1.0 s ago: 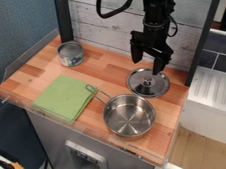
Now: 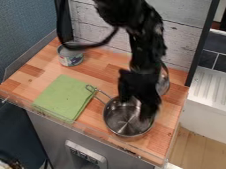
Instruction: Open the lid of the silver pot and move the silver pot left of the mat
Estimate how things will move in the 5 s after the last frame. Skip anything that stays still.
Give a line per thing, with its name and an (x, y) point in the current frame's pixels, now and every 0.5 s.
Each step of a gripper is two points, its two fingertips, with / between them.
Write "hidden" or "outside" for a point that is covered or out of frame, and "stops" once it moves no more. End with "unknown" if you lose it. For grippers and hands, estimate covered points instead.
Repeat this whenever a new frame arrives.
silver pot with wire handle: (129, 116) (136, 120) (143, 125) (143, 125) (144, 122) (138, 118) (131, 114) (121, 90) (91, 80) (72, 84) (63, 88)
black robot gripper: (124, 102)/(144, 121) (127, 106)/(147, 127) (130, 109)/(150, 134) (135, 121)/(155, 145) (141, 125)/(160, 150) (142, 129)/(153, 144) (142, 133)/(146, 139) (130, 105)/(134, 110) (101, 94)/(105, 98) (83, 96)/(87, 101) (74, 100)/(78, 105)

